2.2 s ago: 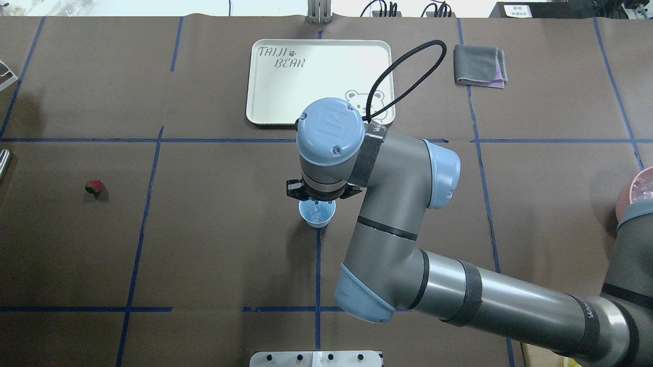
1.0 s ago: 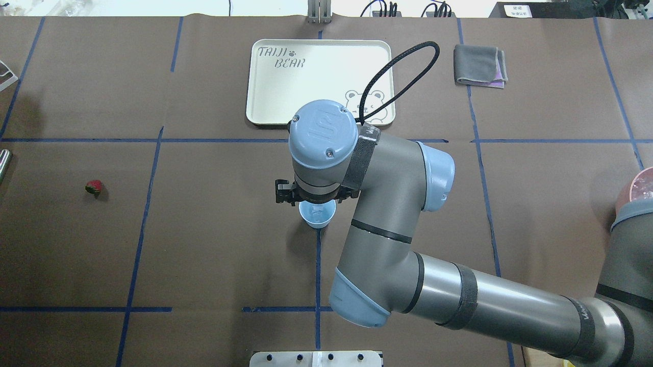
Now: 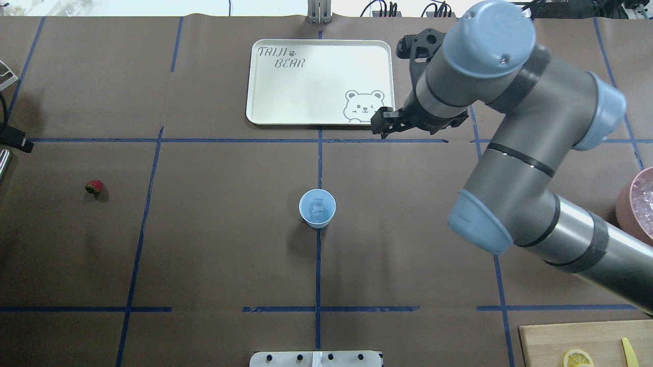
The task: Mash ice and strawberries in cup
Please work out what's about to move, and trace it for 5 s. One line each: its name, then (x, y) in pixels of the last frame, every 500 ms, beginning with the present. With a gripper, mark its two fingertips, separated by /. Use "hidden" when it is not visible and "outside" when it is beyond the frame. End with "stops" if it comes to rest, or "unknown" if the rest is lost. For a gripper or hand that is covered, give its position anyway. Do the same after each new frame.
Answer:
red strawberry: (94, 188) (94, 188) (94, 188) (94, 188) (94, 188) (94, 188) (94, 188) hidden hidden hidden (240, 165)
robot's left gripper: outside/(30, 148) (45, 163)/(83, 165) (72, 181)/(109, 182) (79, 182)/(115, 184) (77, 185)/(112, 187) (77, 186)/(109, 187) (81, 186)/(106, 187) (88, 185)/(101, 185) (91, 169)/(103, 169) (147, 143)/(162, 142) (234, 168)/(249, 165)
robot's right gripper: (385, 133)/(429, 130) (498, 103)/(541, 93) (582, 105)/(625, 93) (592, 109)/(635, 97) (592, 108)/(635, 96) (590, 107)/(632, 95) (589, 107)/(632, 95) (589, 107)/(632, 95) (590, 109)/(632, 98) (627, 120)/outside outside

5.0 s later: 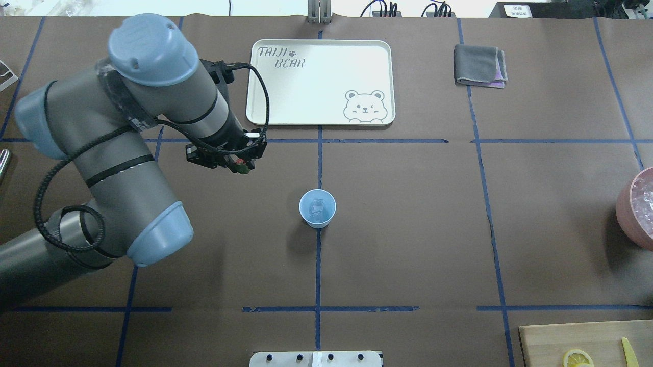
red strawberry: (240, 165) (291, 183) hidden hidden hidden (315, 217) stops
robot's left gripper: (237, 168)/(251, 165) (296, 187)/(310, 184) (309, 206)/(323, 203) (311, 214)/(325, 211) (306, 212)/(328, 208) (289, 205)/(330, 198) (233, 171)/(275, 167) (147, 135)/(190, 136) (48, 106)/(91, 114) outside/(9, 115) outside

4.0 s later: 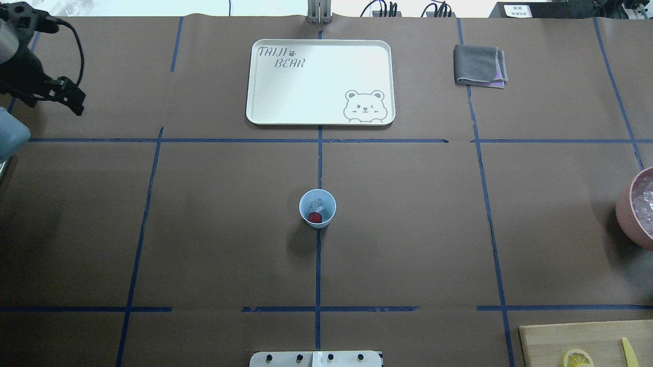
robot's left gripper: (40, 105)/(84, 113) outside/(4, 116) outside outside outside/(7, 149) outside/(10, 164) outside/(6, 170) outside/(10, 167) outside/(13, 168) outside/(13, 171) outside/(9, 171)

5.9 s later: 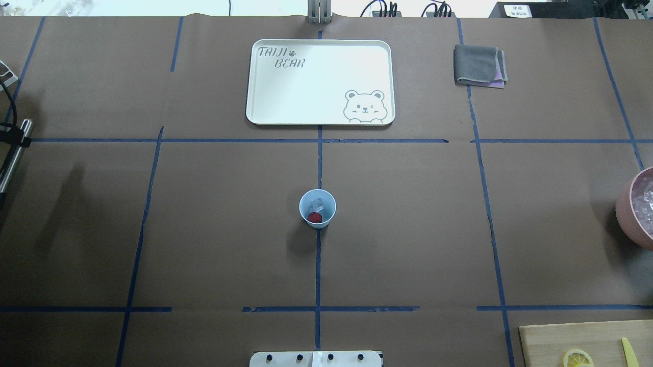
steel muddler with black tip: (11, 163) (61, 139) (111, 114) (166, 97) (236, 119) (291, 138) (305, 144) (305, 146) (304, 150) (309, 159) (311, 166)
robot's left gripper: (18, 140)/(28, 142) (53, 95)/(63, 98) (113, 78)/(122, 83) (173, 72)/(181, 78) (273, 109)/(281, 116) (290, 112)/(297, 121) (303, 118)/(310, 126) (300, 125)/(306, 133) (300, 128)/(307, 136) (306, 136)/(312, 144) (309, 144)/(316, 151)

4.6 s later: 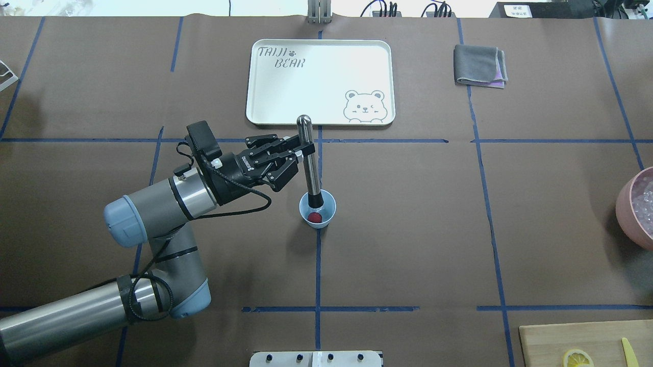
steel muddler with black tip: (310, 162) (311, 167) (311, 168) (311, 169) (310, 170) (310, 171) (310, 169) (304, 148) (284, 108) (244, 89) (138, 70)
robot's left gripper: (308, 139)/(314, 146) (309, 144)/(316, 151) (309, 143)/(315, 151) (308, 144)/(315, 152) (308, 146)/(315, 154) (308, 148)/(314, 155) (308, 147)/(315, 154) (302, 125)/(309, 132) (283, 82)/(290, 87) (243, 59)/(250, 61) (136, 41)/(144, 40)

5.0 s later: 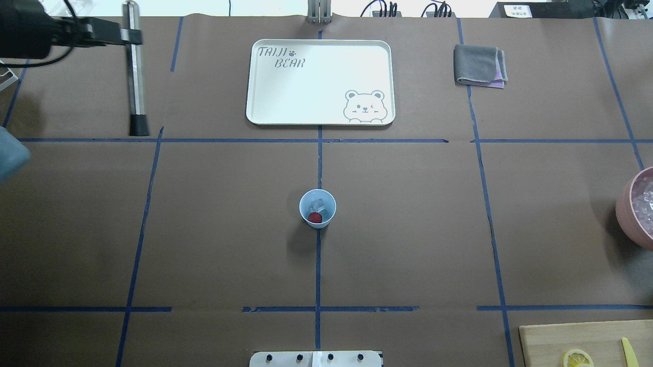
steel muddler with black tip: (135, 69) (51, 100) (5, 146) hidden hidden hidden hidden hidden hidden (1, 194) (1, 191)
robot's left gripper: (132, 41)/(141, 40) (49, 70)/(58, 67) (6, 120)/(17, 119) outside outside outside outside outside outside/(3, 175) outside/(6, 176) outside/(10, 172)

